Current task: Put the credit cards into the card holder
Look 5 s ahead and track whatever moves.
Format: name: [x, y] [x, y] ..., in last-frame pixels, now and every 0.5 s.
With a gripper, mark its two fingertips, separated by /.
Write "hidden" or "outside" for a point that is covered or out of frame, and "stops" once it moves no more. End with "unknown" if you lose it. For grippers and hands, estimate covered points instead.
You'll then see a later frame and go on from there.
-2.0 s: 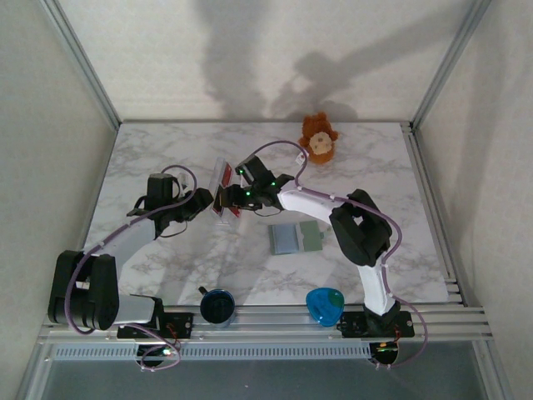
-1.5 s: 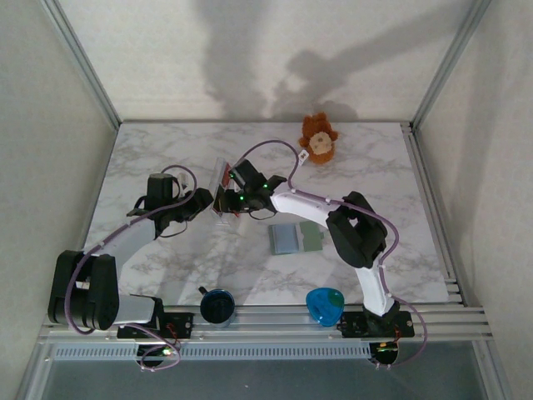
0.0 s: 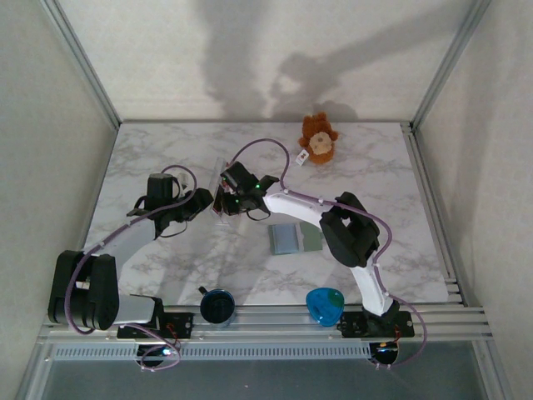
red credit card: [219, 201] [219, 201] [219, 200] [219, 200] [219, 201] [221, 205] [223, 207] [223, 207] [225, 207] [244, 207] [256, 208]
robot's left gripper: [204, 205]/[212, 198] [204, 205]/[212, 198] [204, 205]/[212, 198] [204, 205]/[212, 198] [204, 205]/[212, 199] [208, 214]/[215, 206] [213, 218]/[219, 210] [213, 218]/[219, 210] [212, 218]/[220, 210] [205, 201]/[216, 191] [213, 193]/[223, 185]
robot's right gripper: [228, 206]/[233, 205] [228, 207]/[232, 206] [231, 206]/[231, 206] [231, 206]/[231, 206] [234, 210]/[234, 210] [232, 214]/[232, 214] [235, 218]/[239, 218] [239, 219]/[239, 219] [245, 218]/[245, 218] [255, 202]/[255, 202] [272, 223]/[272, 223]

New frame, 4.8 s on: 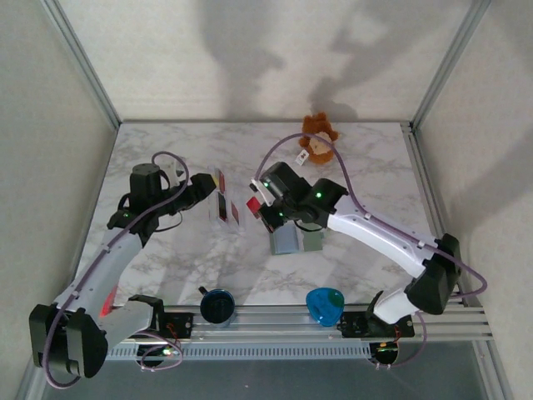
red credit card: [256, 208] hidden hidden [245, 215] [256, 212] [268, 209] [281, 212] [295, 222] [298, 226] [299, 231] [299, 231]
robot's left gripper: [206, 190]/[217, 182] [225, 211]/[235, 198] [236, 215]/[240, 207] [240, 209]/[240, 209] [263, 201]/[263, 201] [275, 197]/[276, 196] [272, 205]/[275, 204] [258, 217]/[266, 214] [264, 234]/[274, 233] [269, 236]/[278, 234] [269, 237]/[275, 236]
robot's right gripper: [265, 213]/[265, 213] [266, 224]/[266, 224] [251, 220]/[251, 220] [256, 246]/[265, 227] [273, 224]/[283, 222] [275, 215]/[276, 216] [279, 224]/[279, 224] [298, 230]/[298, 230] [303, 236]/[303, 236] stops

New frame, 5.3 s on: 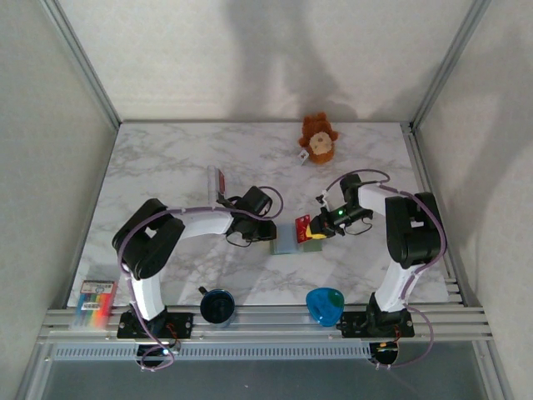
red credit card: [303, 228] [300, 232] [299, 235] [300, 236] [297, 238] [295, 238] [294, 238] [291, 238] [288, 240] stops
robot's right gripper: [308, 235]/[308, 235] [304, 239]/[304, 239] [304, 241]/[304, 241] [304, 242]/[304, 242] [300, 246]/[300, 246] [298, 245]/[298, 245] [296, 244]/[296, 245] [296, 244]/[301, 247] [298, 249]/[298, 249] [290, 248]/[290, 248] [290, 240]/[295, 241]

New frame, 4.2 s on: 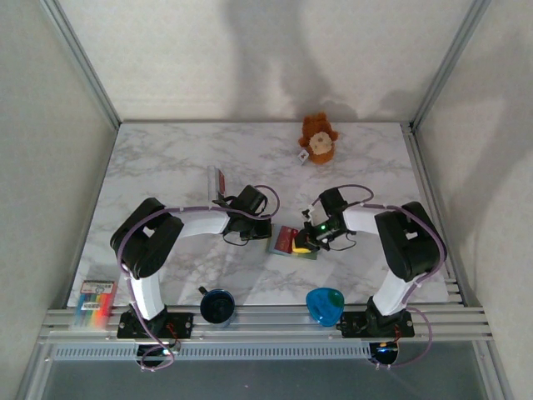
red credit card: [286, 240] [285, 239] [284, 239] [282, 238] [281, 238] [280, 237] stops
green card holder wallet: [292, 242] [292, 241] [291, 241] [291, 241] [290, 240] [290, 239] [289, 238] [286, 237] stops
robot's right gripper: [293, 249]/[293, 249] [288, 249]/[289, 249] [295, 236]/[300, 238] [293, 241]/[294, 241] [285, 237]/[288, 238] [289, 236]/[293, 237] [288, 238]/[288, 238] [284, 237]/[284, 237] stops

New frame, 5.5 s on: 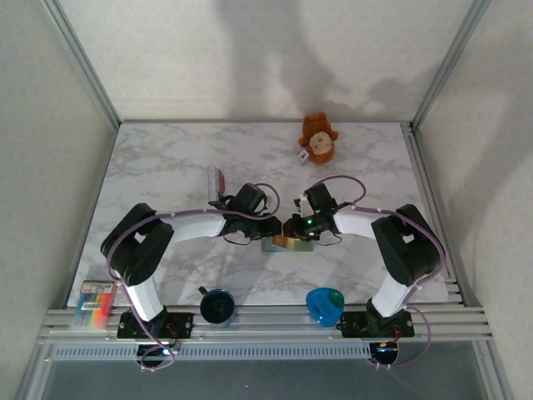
red credit card: [279, 235] hidden [298, 236] stops
red credit card: hidden hidden hidden [235, 213] [235, 213] hidden hidden [259, 215] [251, 240] [251, 241] [256, 235]
robot's left gripper: [274, 233]/[280, 232] [288, 231]/[296, 230] [294, 234]/[303, 231] [237, 194]/[249, 188] [181, 214]/[192, 205] [182, 220]/[193, 211] [193, 207]/[201, 198] [229, 198]/[236, 197] [252, 227]/[256, 230] [253, 235]/[255, 237] [256, 236]/[256, 236]
robot's right gripper: [284, 235]/[288, 236] [313, 219]/[322, 223] [324, 214]/[334, 218] [267, 216]/[280, 218] [224, 212]/[240, 211] [242, 212]/[242, 212] [252, 200]/[252, 200] [270, 214]/[270, 214] [263, 237]/[263, 237] [263, 235]/[263, 235] [267, 227]/[270, 224]

